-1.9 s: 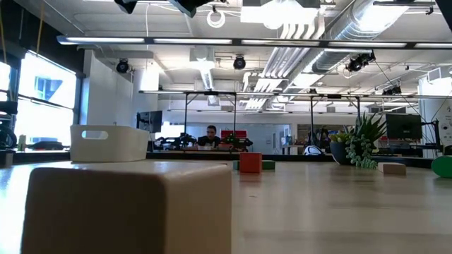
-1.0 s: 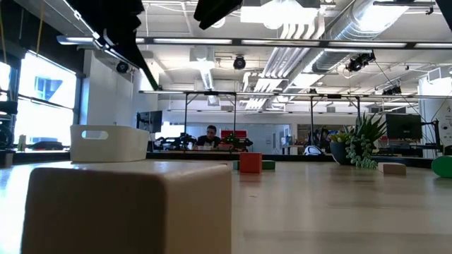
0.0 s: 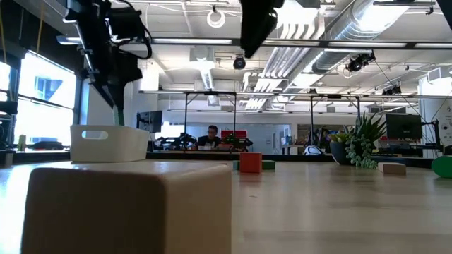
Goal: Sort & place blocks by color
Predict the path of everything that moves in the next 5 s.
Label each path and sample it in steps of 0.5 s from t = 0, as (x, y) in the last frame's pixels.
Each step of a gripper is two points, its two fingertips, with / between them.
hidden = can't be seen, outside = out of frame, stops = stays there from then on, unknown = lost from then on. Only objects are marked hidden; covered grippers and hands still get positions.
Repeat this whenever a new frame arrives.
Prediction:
red cube: (251, 163) (251, 163) (251, 163) (251, 163) (251, 163) (251, 163) (258, 157) (284, 140) (344, 109) (408, 84) hidden
robot's left gripper: (116, 104)/(120, 105) (114, 110)/(120, 112) (118, 112)/(125, 113) (125, 95)/(131, 91) (128, 79)/(133, 72) stops
robot's right gripper: (244, 50)/(248, 58) (271, 93)/(272, 94) (254, 113)/(257, 113) (241, 131)/(246, 131) (243, 148)/(248, 147) (244, 163)/(249, 160) (252, 161)/(254, 160) (272, 140)/(274, 140) (337, 114)/(339, 112) (410, 85)/(413, 81) outside

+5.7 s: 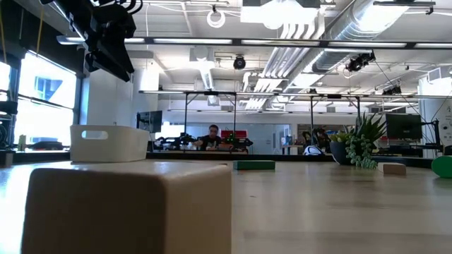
robot's left gripper: (129, 78)/(133, 72) (129, 78)/(133, 72) (129, 78)/(133, 72) (129, 78)/(133, 72) (141, 67)/(142, 59) (163, 27)/(157, 20) (185, 19)/(177, 12) (202, 72)/(189, 71) (215, 105)/(201, 108) (219, 144)/(203, 149) (218, 160)/(201, 167)
robot's right gripper: outside outside (448, 53)/outside (369, 59)/(384, 59) (314, 70)/(323, 70) (299, 74)/(308, 74) (298, 73)/(307, 72) (297, 71)/(305, 71) (293, 70)/(302, 70) stops

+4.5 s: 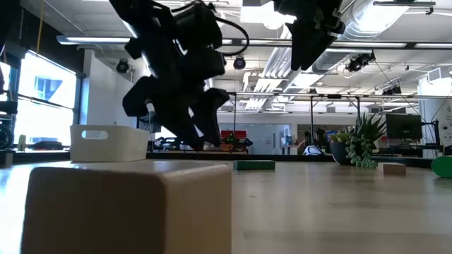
red flat block: hidden hidden hidden (215, 159) (234, 117) (257, 82) (267, 61) (288, 60) (320, 68) (402, 51) hidden
robot's left gripper: (219, 144)/(203, 149) (218, 160)/(201, 167) (211, 176)/(200, 181) (213, 162)/(208, 165) (239, 114)/(237, 118) (263, 72)/(264, 76) (267, 53)/(270, 57) (266, 53)/(271, 58) (260, 61)/(266, 68) (260, 63)/(265, 70) (255, 82)/(258, 86)
robot's right gripper: (293, 70)/(302, 70) (292, 70)/(302, 70) (292, 70)/(301, 70) (286, 67)/(296, 71) (262, 49)/(273, 61) (261, 47)/(273, 60) (264, 50)/(272, 59) (269, 54)/(271, 56) (315, 65)/(317, 66) (391, 51)/(394, 51) outside

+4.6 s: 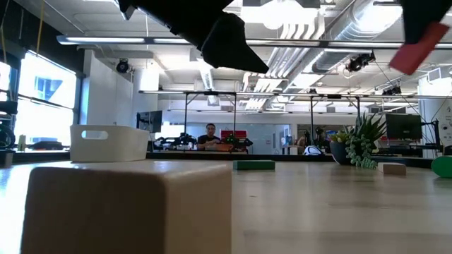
robot's left gripper: (259, 65)/(265, 71) (254, 83)/(257, 87) (254, 83)/(257, 87) (251, 87)/(253, 92) (238, 89)/(238, 93) (213, 49)/(213, 44) (167, 51)/(164, 40) (154, 55)/(148, 43) (149, 59)/(144, 49) stops
robot's right gripper: (411, 45)/(414, 46) outside outside outside outside (451, 39)/outside (388, 26)/(369, 52) outside/(348, 11) outside/(396, 58) outside outside

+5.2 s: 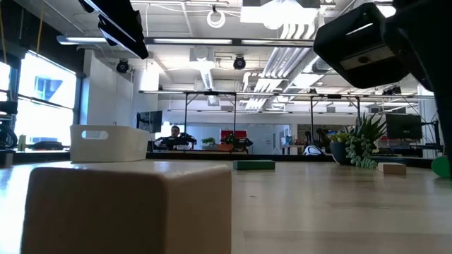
plain wooden cube: hidden (400, 131) (309, 20) hidden hidden hidden hidden hidden hidden hidden hidden
robot's left gripper: (149, 60)/(144, 48) (150, 59)/(145, 48) (183, 25)/(175, 12) outside outside outside outside outside outside outside outside
robot's right gripper: outside (404, 130)/(352, 133) outside outside outside outside outside outside outside outside outside

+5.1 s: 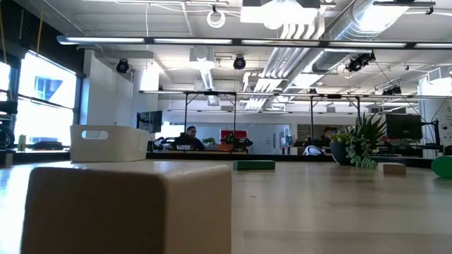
robot's right gripper: outside outside outside outside outside outside outside outside outside (260, 22)/(264, 30) (253, 43)/(251, 51)

